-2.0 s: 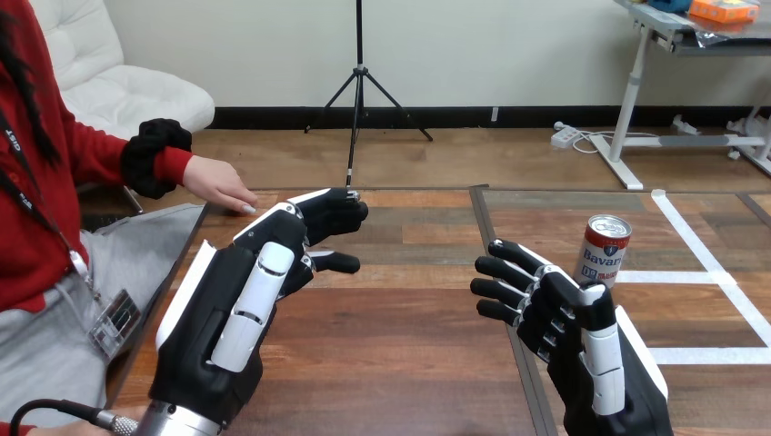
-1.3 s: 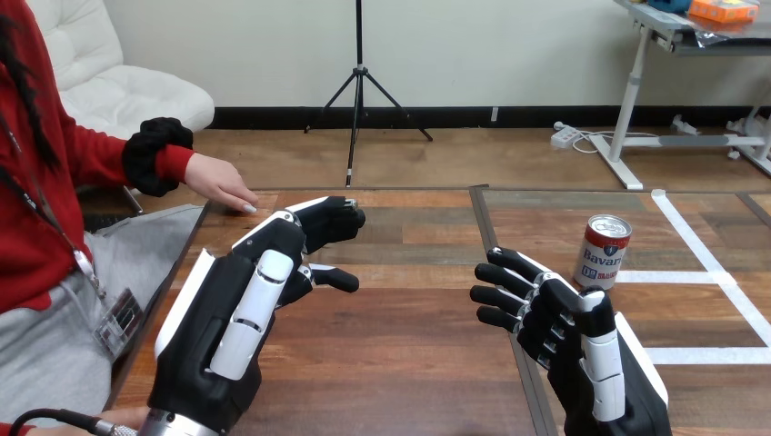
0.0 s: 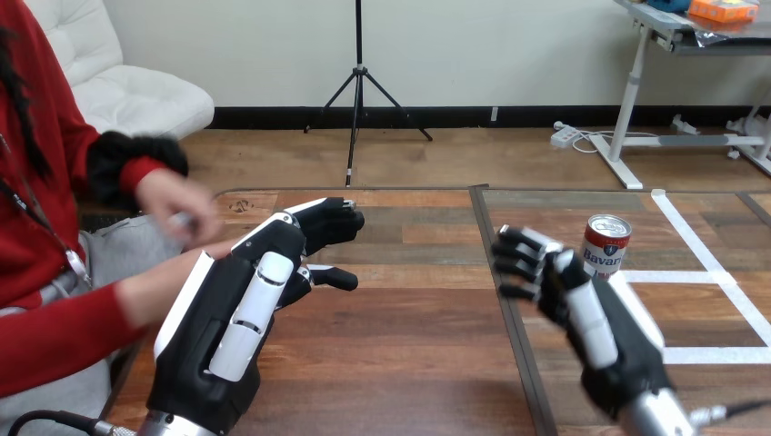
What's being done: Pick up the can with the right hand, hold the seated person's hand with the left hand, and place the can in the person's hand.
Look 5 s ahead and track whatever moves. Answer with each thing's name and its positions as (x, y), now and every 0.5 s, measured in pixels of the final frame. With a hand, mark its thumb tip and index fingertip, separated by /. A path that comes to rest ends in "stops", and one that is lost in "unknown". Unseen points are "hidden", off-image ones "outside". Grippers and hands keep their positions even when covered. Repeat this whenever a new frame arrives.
left robot hand: (287, 229)/(357, 211) (284, 232)/(354, 216) (284, 240)/(353, 224) (282, 241)/(351, 226) (281, 241)/(351, 226) (281, 240)/(354, 226) (279, 238)/(352, 222) (277, 237)/(349, 220) (274, 238)/(345, 220) stops
right robot hand: (563, 257)/(500, 231) (573, 211)/(528, 189) (590, 163)/(560, 153) (605, 127)/(587, 120) (608, 105)/(610, 99) (597, 100)/(625, 88) (581, 135)/(632, 101) (571, 178)/(636, 120) (569, 200)/(642, 134) (566, 223)/(638, 154) (560, 247)/(626, 179)
human hand on the left: (188, 237)/(213, 234) (149, 275)/(193, 253) (134, 287)/(172, 275) (171, 268)/(196, 266) (184, 261)/(211, 260) (175, 271)/(208, 265) (172, 274)/(203, 267) (169, 277)/(204, 265) (112, 311)/(149, 312) (98, 332)/(128, 340) (111, 337)/(135, 343)
human hand on the right: (255, 238)/(272, 253) (259, 238)/(272, 255) (247, 260)/(263, 276) (250, 263)/(264, 278) (251, 261)/(265, 275) (251, 263)/(265, 278) (251, 266)/(265, 281) (251, 273)/(265, 290) (279, 300)/(287, 314) (302, 311)/(309, 328) (314, 311)/(322, 330)

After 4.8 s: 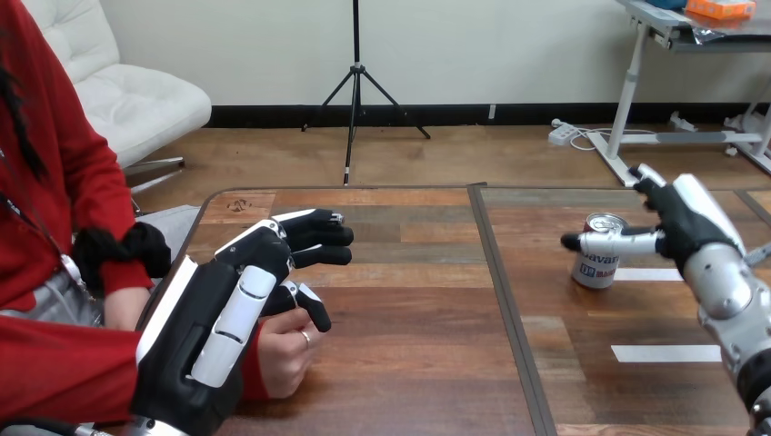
red and white drink can: (601, 252) (597, 251) (593, 251) (586, 252) (579, 256) (569, 257) (556, 261) (551, 264) stops
right robot hand: (563, 241)/(631, 170) (556, 256)/(617, 192) (551, 268)/(604, 210) (552, 268)/(598, 213) (552, 266)/(592, 216) (547, 262)/(586, 219) (538, 257)/(575, 224) (535, 256)/(572, 227) (532, 254)/(577, 219) (530, 254)/(583, 210) (529, 255)/(586, 206)

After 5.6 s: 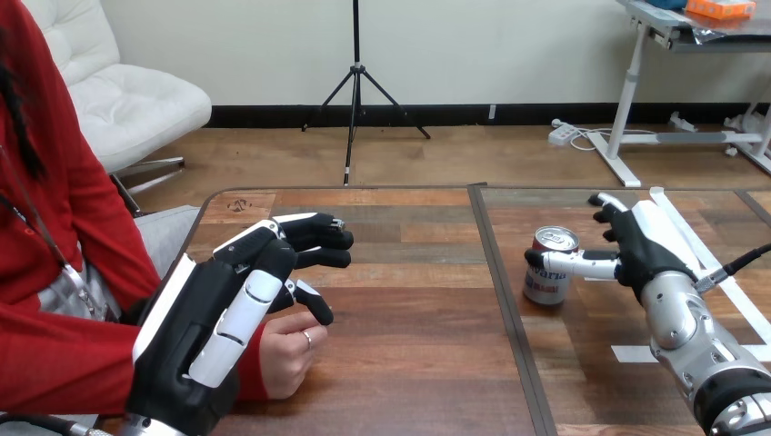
red and white drink can: (551, 265) (548, 265) (545, 264) (542, 264) (536, 263) (535, 263) (539, 271) (542, 279) (545, 285) stops
left robot hand: (281, 246)/(346, 226) (280, 246)/(346, 226) (279, 246)/(346, 226) (278, 246)/(346, 225) (278, 246)/(346, 225) (278, 246)/(346, 226) (274, 248)/(341, 228) (270, 249)/(336, 230) (265, 250)/(329, 231) (259, 248)/(319, 229) (253, 245)/(308, 227)
right robot hand: (526, 257)/(590, 200) (519, 268)/(580, 211) (511, 280)/(570, 222) (504, 291)/(560, 234) (495, 289)/(554, 232) (492, 285)/(553, 232) (493, 279)/(539, 238) (495, 272)/(525, 243) (497, 266)/(518, 243) (499, 259)/(520, 237) (502, 252)/(522, 230)

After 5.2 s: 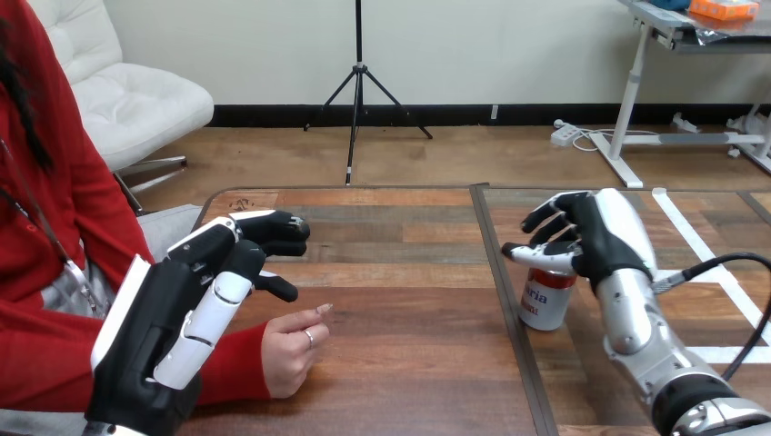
red and white drink can: (549, 287) (558, 289) (568, 290) stops
right robot hand: (502, 249)/(523, 228) (510, 258)/(532, 233) (506, 277)/(531, 244) (502, 281)/(533, 246) (505, 276)/(541, 242) (506, 277)/(543, 242) (507, 280)/(544, 244) (510, 279)/(547, 243) (515, 277)/(552, 240) (527, 276)/(562, 239) (537, 278)/(571, 240)

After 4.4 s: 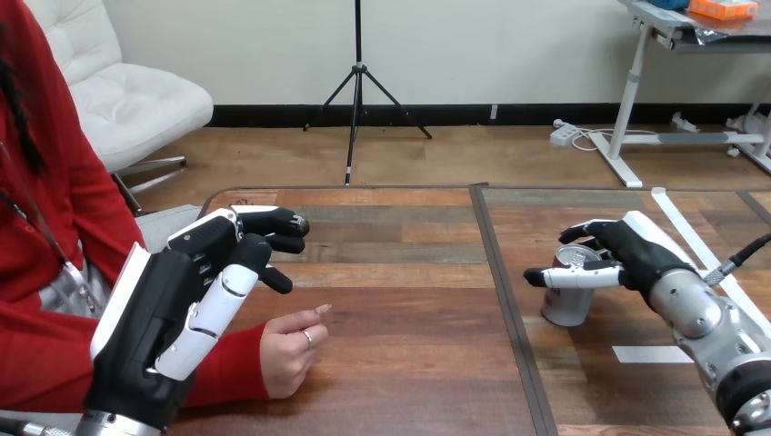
red and white drink can: (570, 285) (570, 285) (570, 285) (570, 285) (570, 285) (570, 285) (569, 284) (566, 284) (564, 282) (564, 276) (564, 271)
left robot hand: (257, 238)/(305, 224) (258, 240)/(306, 225) (258, 240)/(306, 225) (258, 240)/(306, 225) (258, 240)/(306, 226) (258, 240)/(306, 226) (258, 240)/(306, 226) (258, 240)/(306, 227) (260, 245)/(303, 228) (261, 264)/(283, 227) (262, 283)/(264, 227)
right robot hand: (525, 276)/(560, 238) (536, 277)/(570, 240) (539, 281)/(572, 240) (539, 285)/(571, 241) (544, 294)/(573, 244) (551, 303)/(576, 246) (554, 298)/(578, 246) (548, 297)/(574, 247) (546, 295)/(572, 245) (546, 290)/(573, 239) (546, 285)/(574, 233)

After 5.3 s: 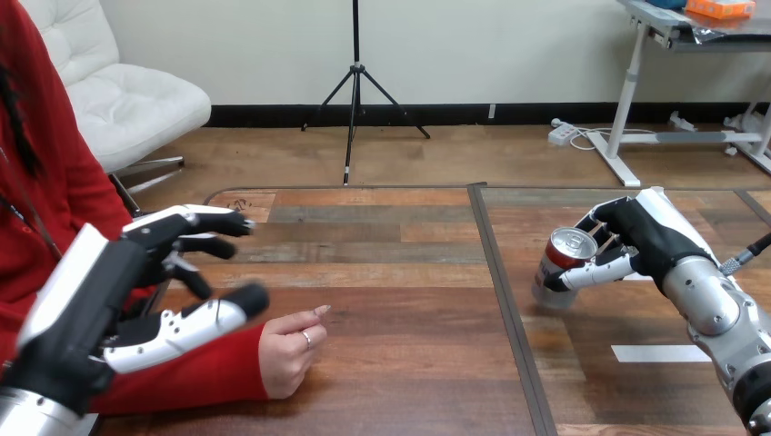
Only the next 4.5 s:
left robot hand: (263, 294)/(252, 226) (264, 356)/(250, 252) (267, 383)/(257, 271) (271, 400)/(267, 289) (268, 410)/(269, 300) (254, 408)/(261, 300) (242, 406)/(253, 298) (235, 404)/(246, 298) stops

